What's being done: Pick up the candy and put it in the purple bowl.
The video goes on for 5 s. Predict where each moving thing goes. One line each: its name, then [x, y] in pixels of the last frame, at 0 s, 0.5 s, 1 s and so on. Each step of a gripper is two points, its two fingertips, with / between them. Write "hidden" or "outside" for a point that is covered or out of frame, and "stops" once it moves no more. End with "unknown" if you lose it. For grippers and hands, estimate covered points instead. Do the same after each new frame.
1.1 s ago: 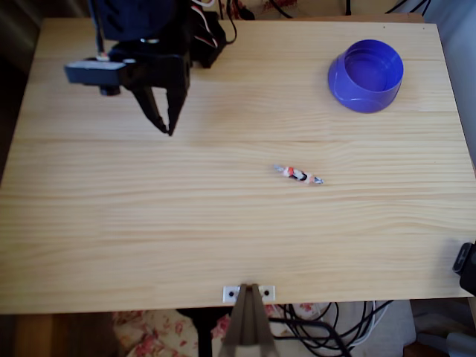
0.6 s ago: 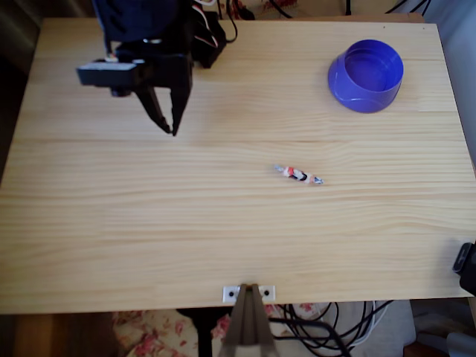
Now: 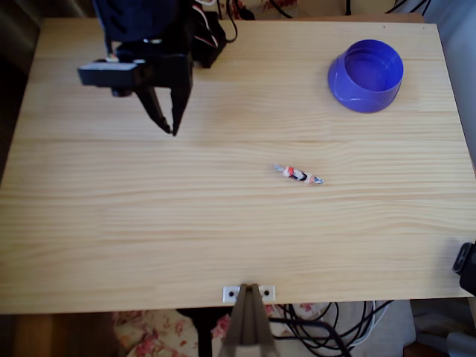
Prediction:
wrapped candy: [298, 175] [298, 175] [298, 175] [298, 175] [298, 175] [298, 175] [298, 175] [300, 175] [313, 168] [345, 128] [386, 69]
gripper: [174, 134]/[173, 134] [174, 134]/[173, 134] [184, 130]/[184, 130] [219, 140]/[218, 140] [262, 150]/[257, 154] [291, 158]/[281, 171] [301, 163]/[291, 177] [308, 173]/[302, 183] [307, 177]/[302, 182] [405, 72]/[403, 79] [433, 36]/[433, 42]

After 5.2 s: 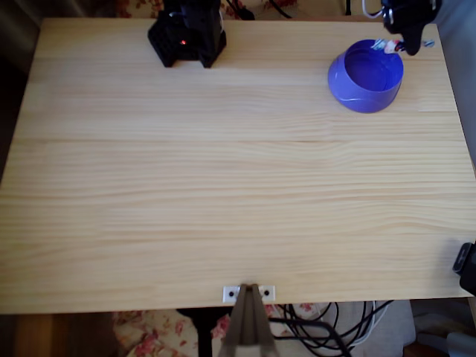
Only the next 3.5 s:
wrapped candy: [402, 45] [371, 80] [367, 69] hidden [367, 68] stops
gripper: [418, 43]/[417, 49] [392, 55]/[391, 66] [410, 55]/[410, 56] [295, 175]/[295, 175] [162, 161]/[162, 161] [170, 137]/[170, 137] stops

